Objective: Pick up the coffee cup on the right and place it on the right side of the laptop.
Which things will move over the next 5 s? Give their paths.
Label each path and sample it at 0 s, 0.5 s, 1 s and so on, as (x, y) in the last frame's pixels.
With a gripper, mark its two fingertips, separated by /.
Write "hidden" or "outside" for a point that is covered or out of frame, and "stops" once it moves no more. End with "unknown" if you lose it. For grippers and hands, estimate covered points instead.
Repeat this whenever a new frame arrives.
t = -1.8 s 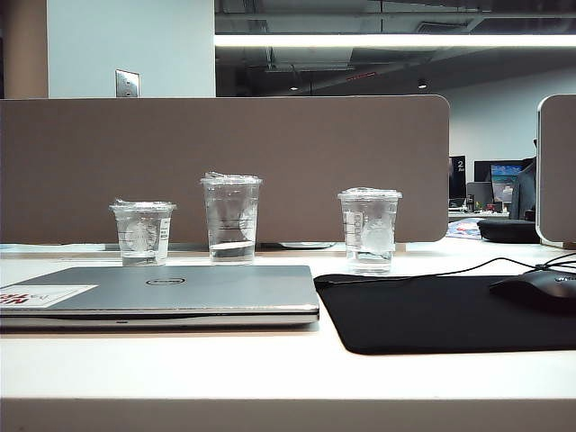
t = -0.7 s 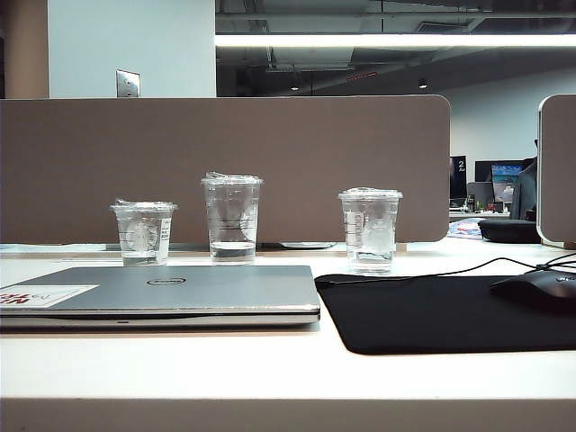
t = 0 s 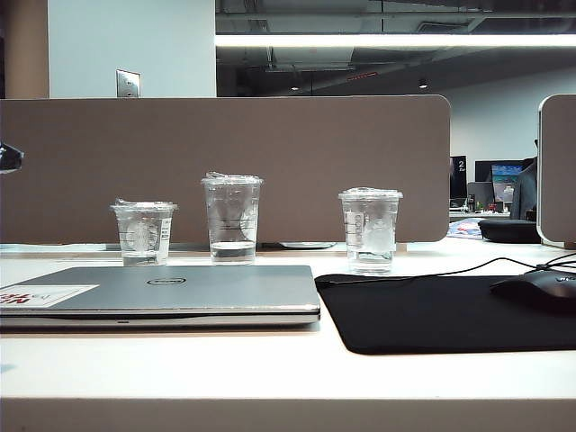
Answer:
clear plastic lidded coffee cup: (370, 230) (370, 230) (370, 230) (370, 230) (370, 230) (370, 230) (370, 230) (367, 230) (363, 229) (366, 206) (381, 174)
robot's right gripper: outside outside outside (423, 209)/(475, 205) (373, 234)/(417, 232) (359, 248)/(401, 247) (351, 250)/(392, 250) (346, 254)/(387, 255) (348, 254)/(379, 255) (347, 227)/(378, 230) (361, 199)/(395, 202)

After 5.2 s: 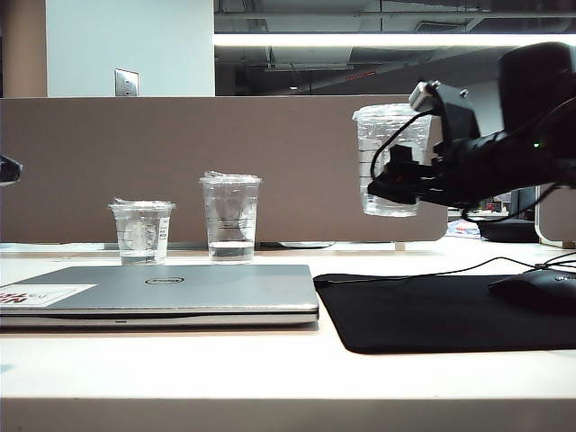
clear plastic lidded coffee cup: (392, 159) (374, 186) (373, 227) (371, 229) (368, 235) (370, 239) (364, 239) stops
robot's right gripper: (371, 187)/(407, 190) (355, 222)/(398, 224) (353, 260)/(396, 260) (349, 260)/(392, 261) (348, 267)/(391, 267) (349, 271)/(393, 272) (345, 288)/(401, 287) (356, 291)/(413, 290) (408, 288)/(471, 289) (474, 178)/(474, 178) (506, 33)/(506, 33)

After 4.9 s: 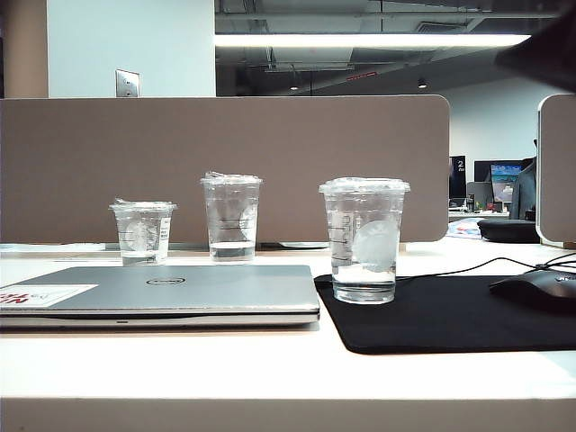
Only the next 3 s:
robot's right gripper: (505, 47)/(505, 47) outside outside outside outside outside outside

